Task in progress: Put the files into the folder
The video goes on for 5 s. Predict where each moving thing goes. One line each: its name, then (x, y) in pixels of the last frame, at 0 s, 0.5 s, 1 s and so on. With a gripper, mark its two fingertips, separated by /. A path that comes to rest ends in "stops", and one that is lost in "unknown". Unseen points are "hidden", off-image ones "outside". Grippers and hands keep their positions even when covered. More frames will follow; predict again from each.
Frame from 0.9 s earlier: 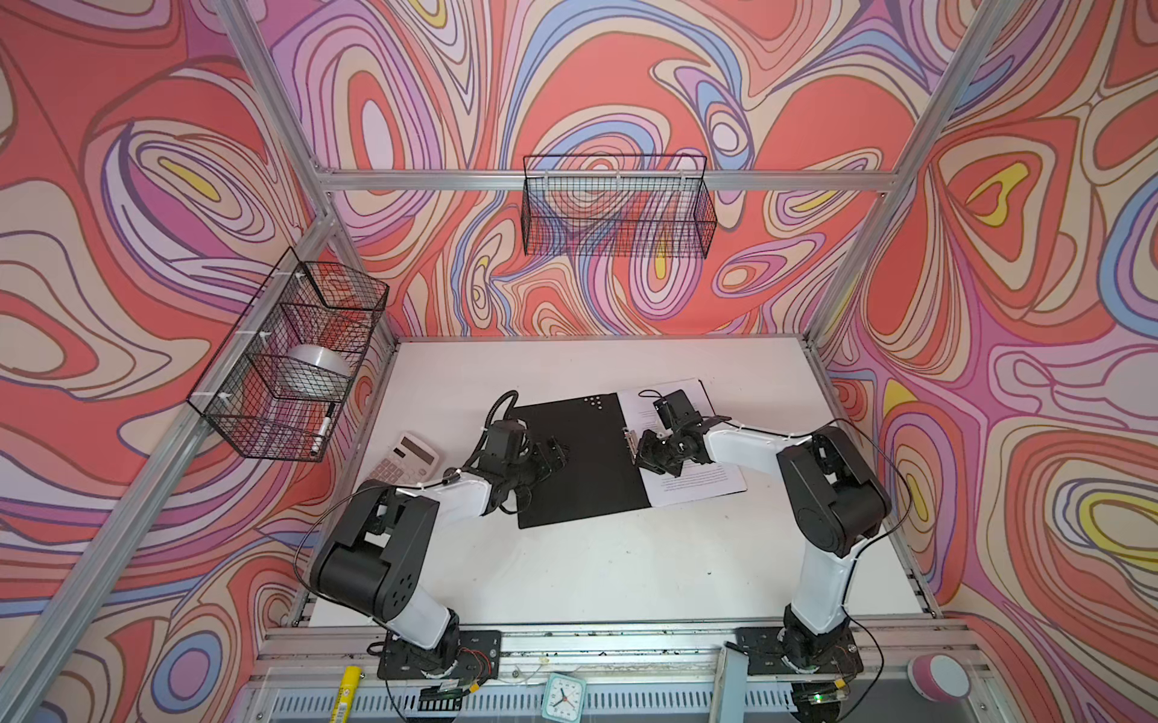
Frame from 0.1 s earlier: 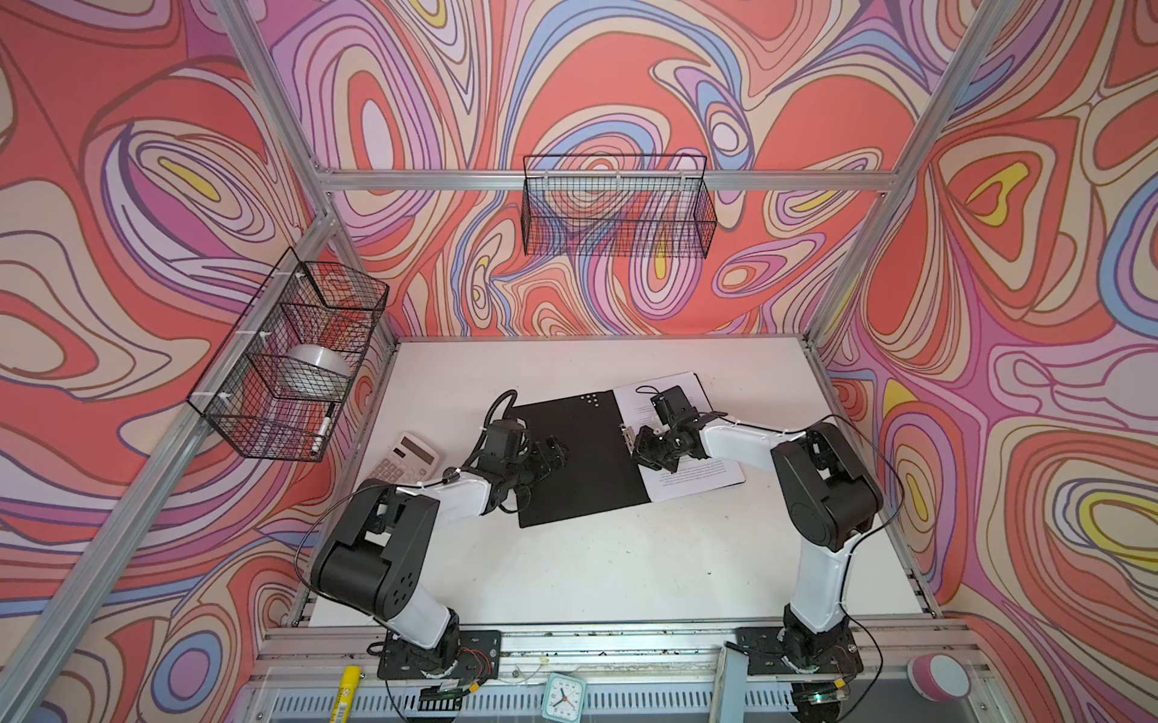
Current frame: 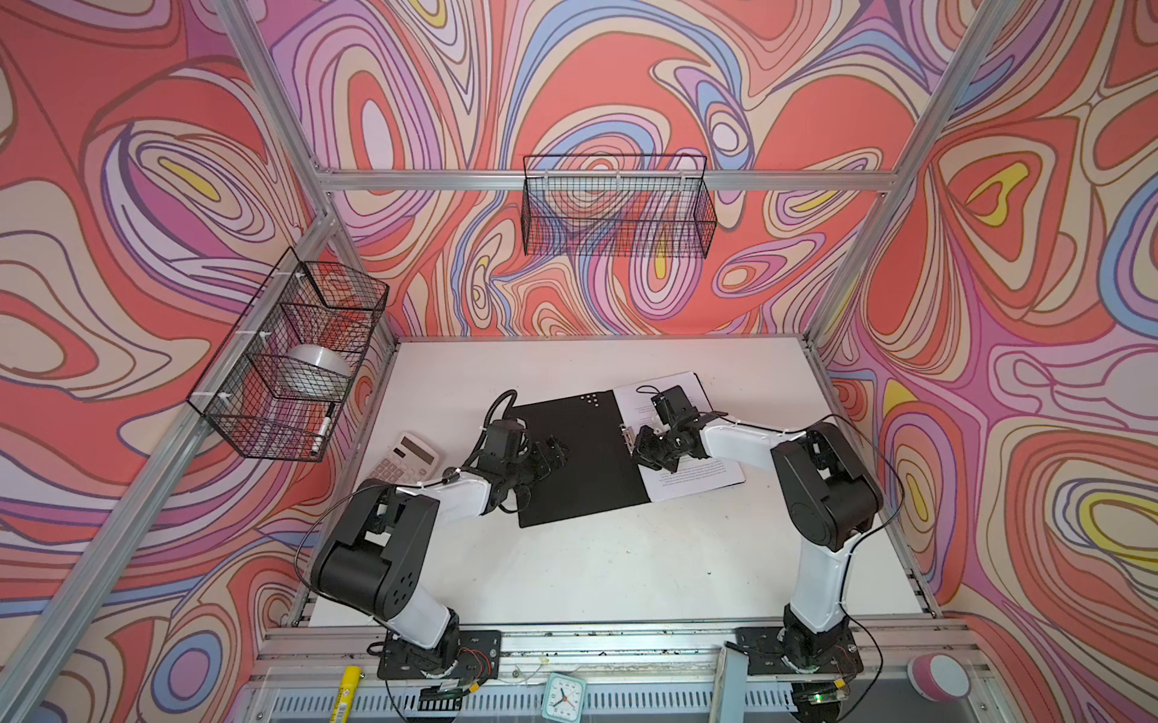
red folder with black interior: (619, 448) (619, 448) (619, 448) (619, 448) (619, 448) (619, 447) (622, 441) (626, 436) (613, 431) (605, 434) (596, 441)
white printed paper sheets: (677, 437) (677, 437) (677, 437) (677, 437) (677, 437) (677, 437) (678, 432) (682, 430) (655, 435) (631, 446) (608, 453)
robot's left gripper: (539, 474)/(569, 453) (538, 475)/(568, 453) (536, 471)/(570, 452) (486, 481)/(520, 456) (492, 481)/(528, 459) (504, 479)/(537, 457) (517, 461)/(546, 437) (520, 445)/(543, 417) (545, 427)/(565, 402) (539, 423)/(564, 403) (561, 439)/(589, 425)
robot's right gripper: (632, 460)/(633, 460) (621, 458)/(631, 464) (631, 432)/(658, 446) (706, 406)/(736, 428) (700, 411)/(727, 432) (696, 412)/(720, 433) (699, 408)/(721, 426) (700, 407)/(722, 425) (678, 416)/(698, 433) (657, 433)/(678, 449) (640, 437)/(666, 456)

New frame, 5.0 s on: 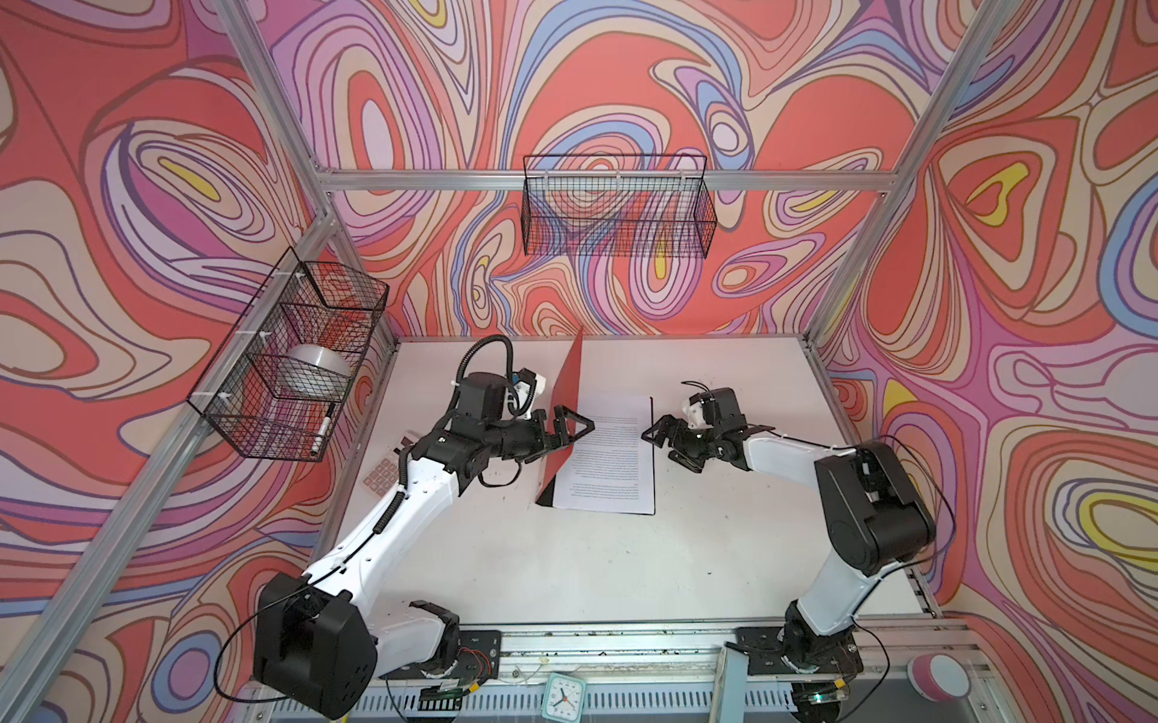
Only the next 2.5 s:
robot's left gripper: (564, 441)/(594, 428) (647, 474)/(683, 470) (521, 419)/(559, 406) (410, 455)/(455, 435) (429, 455)/(474, 447) (435, 441)/(479, 435)
robot's right gripper: (645, 434)/(671, 454) (707, 402)/(734, 426) (724, 391)/(757, 412) (739, 404)/(779, 418) (744, 401)/(786, 410) (733, 424)/(774, 429)

